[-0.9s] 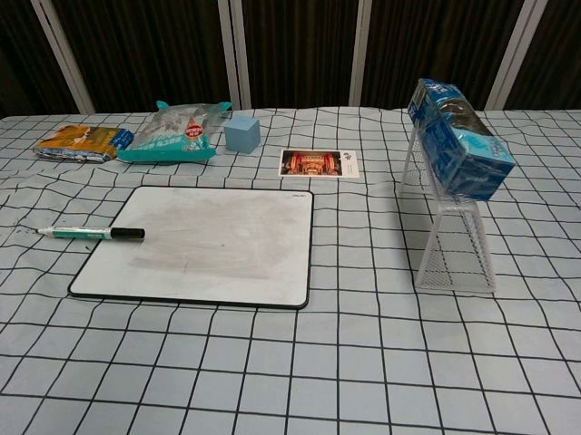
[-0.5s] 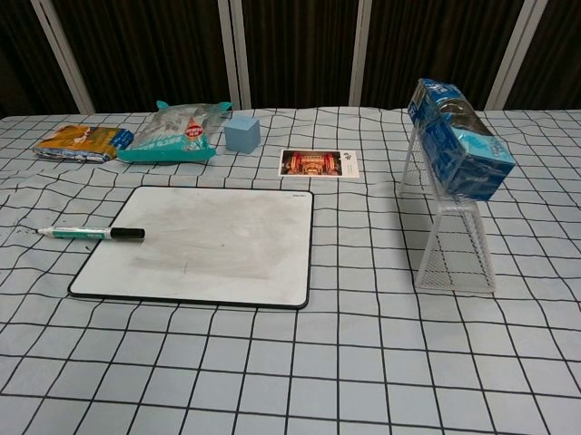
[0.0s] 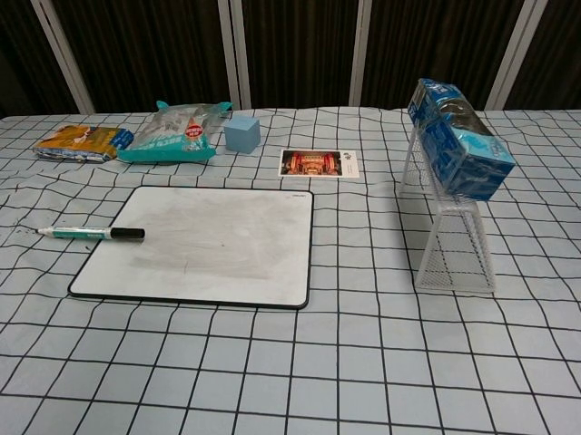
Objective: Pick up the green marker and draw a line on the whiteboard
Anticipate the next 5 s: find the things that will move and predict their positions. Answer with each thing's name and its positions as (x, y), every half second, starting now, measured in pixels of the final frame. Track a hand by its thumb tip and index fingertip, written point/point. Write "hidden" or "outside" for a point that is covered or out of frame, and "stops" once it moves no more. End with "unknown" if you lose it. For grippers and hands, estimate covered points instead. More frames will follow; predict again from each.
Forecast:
green marker with black cap: (92, 233) (92, 233) (92, 233) (92, 233) (90, 234) (116, 206) (178, 147) (221, 151) (233, 165) (239, 176) (242, 183)
left robot hand: outside (0, 168)/(11, 132) (64, 213)/(73, 189) (101, 240)/(109, 223) (99, 242)/(107, 225) (125, 213)/(127, 196) (186, 149)/(178, 130) (229, 152)/(220, 134) (240, 166)/(231, 148) (247, 177)/(239, 160) (250, 183)/(243, 166)

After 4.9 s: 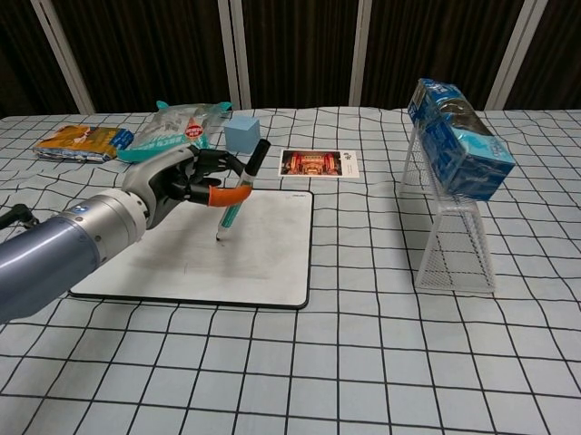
green marker with black cap: (242, 188) (239, 161) (246, 160) (242, 178) (249, 176) (250, 180) (228, 181) (199, 138) (145, 105) (72, 169) (50, 237)
left robot hand: (251, 188)/(244, 172) (246, 161)/(237, 142) (252, 161)/(246, 143) (249, 180)/(245, 162) (256, 178)/(251, 160) (257, 182)/(251, 165) (236, 184)/(233, 166) (207, 140)/(199, 121) (153, 108)/(147, 85) (79, 177)/(80, 158) (50, 243)/(55, 218)

